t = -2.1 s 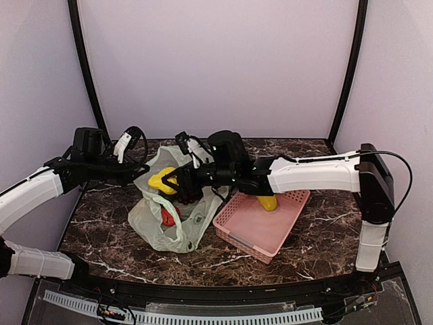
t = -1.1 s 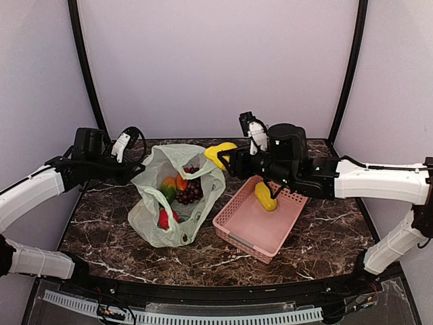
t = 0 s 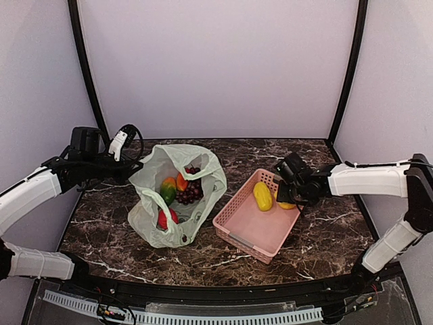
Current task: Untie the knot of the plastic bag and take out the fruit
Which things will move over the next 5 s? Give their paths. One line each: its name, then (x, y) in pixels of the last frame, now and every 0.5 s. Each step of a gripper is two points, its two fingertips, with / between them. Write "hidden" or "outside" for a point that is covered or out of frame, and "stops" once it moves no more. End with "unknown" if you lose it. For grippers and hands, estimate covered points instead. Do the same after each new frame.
robot's right gripper: (281, 192)/(297, 195) (281, 191)/(297, 194) (278, 192)/(297, 195) (276, 187)/(300, 190) (250, 164)/(268, 163) (174, 179)/(183, 174) (164, 194)/(173, 189) (183, 188)/(196, 183) (184, 188)/(202, 182) (184, 187)/(199, 181) (190, 183)/(191, 182)

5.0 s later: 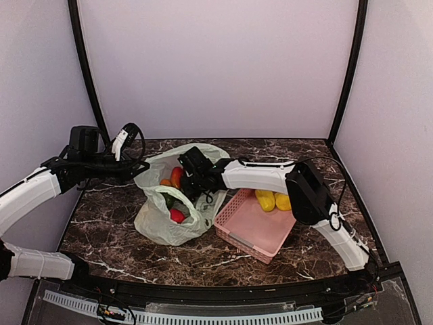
bunch of dark red grapes: hidden (183, 184) (177, 190) (172, 198) (176, 202) (175, 188) (177, 165) (215, 144) (264, 155) (269, 191) (240, 211)
red-orange mango: (178, 178) hidden hidden hidden hidden hidden (185, 188) stops
robot's left gripper: (148, 165)/(148, 165) (148, 165)/(148, 165) (147, 165)/(148, 165) (147, 164)/(147, 165) (142, 161)/(142, 161) (141, 161)/(141, 161) (140, 161)/(141, 161) (137, 159)/(137, 159) stops
robot's right gripper: (189, 183)/(191, 183) (183, 173)/(184, 172) (171, 175)/(172, 174) (166, 188)/(167, 187) (172, 202)/(173, 202) (173, 184)/(174, 183) (173, 151)/(174, 150) (214, 114)/(215, 114) (274, 131)/(275, 131) (274, 171)/(275, 171) (226, 203)/(227, 203)

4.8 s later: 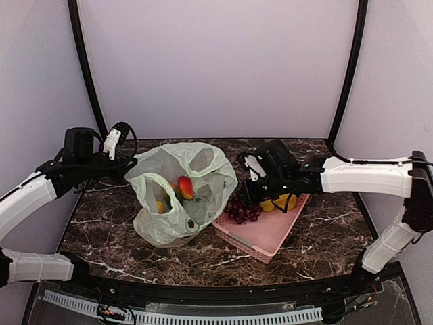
bunch of dark red grapes: (243, 209) (233, 215) (242, 213) stops
robot's right gripper: (237, 196)/(239, 195) (228, 200)/(229, 199) (242, 196)/(247, 196) (237, 191)/(260, 190) (234, 169)/(253, 166) (178, 187)/(189, 180) (167, 202)/(176, 196) (165, 214)/(175, 208) (166, 228)/(179, 220) (166, 240)/(183, 230) (167, 238)/(182, 230)

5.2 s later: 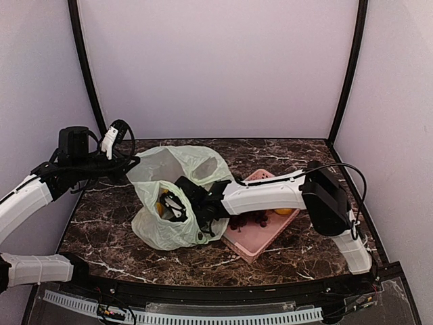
round red fruit: hidden hidden (164, 197) (164, 172) (187, 158) (229, 156) (263, 173) (233, 203) (224, 214) (228, 223) (227, 224)
robot's right gripper: (167, 237)/(181, 229) (163, 225)/(178, 217) (157, 202)/(171, 194) (153, 176)/(167, 168) (172, 159)/(188, 150) (220, 150)/(239, 146) (256, 172)/(272, 174) (221, 201)/(237, 200) (215, 210)/(231, 209) (212, 212)/(233, 209) (217, 213)/(236, 210)

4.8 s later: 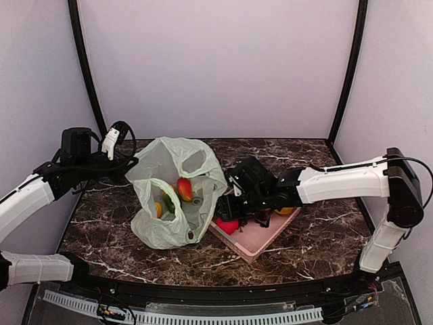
pale green plastic bag: (175, 192) (177, 194) (176, 194) (176, 194) (177, 194) (176, 194) (175, 192) (176, 193) (174, 194) (173, 195) (167, 198)
robot's right gripper: (215, 213)/(233, 210) (224, 214)/(235, 213) (221, 219)/(230, 218) (218, 219)/(235, 217) (223, 224)/(243, 224) (220, 224)/(234, 225) (214, 216)/(227, 218) (227, 203)/(249, 208) (207, 181)/(227, 180) (156, 193)/(170, 184) (141, 213)/(141, 213)

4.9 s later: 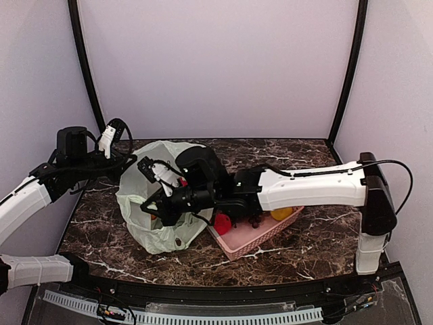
pale green plastic bag: (167, 196) (165, 207) (164, 207) (165, 209) (169, 209) (170, 211) (170, 213) (172, 211) (173, 201) (169, 197) (169, 196)
green and orange papaya: hidden hidden (166, 200) (165, 198) (163, 198) (162, 199) (162, 197) (164, 189) (169, 173) (170, 180) (188, 155)
small yellow-orange fruit: (154, 213) (149, 202) (149, 202) (149, 204) hidden hidden hidden hidden hidden (150, 207) (150, 206)
robot's left gripper: (136, 157)/(136, 157) (135, 159)/(135, 159) (136, 163)/(136, 164) (138, 162)/(138, 162) (152, 162)/(152, 163) (155, 167)/(156, 167) (156, 170)/(156, 170) (151, 168)/(151, 169) (139, 161)/(139, 161) (135, 160)/(136, 160) (135, 156)/(135, 156)
robot's right gripper: (142, 209)/(142, 209) (149, 242)/(152, 239) (153, 218)/(169, 203) (164, 203)/(174, 198) (156, 209)/(172, 201) (154, 209)/(173, 201) (161, 210)/(173, 204) (163, 203)/(174, 198) (165, 185)/(178, 180) (168, 203)/(180, 195) (181, 171)/(196, 165)

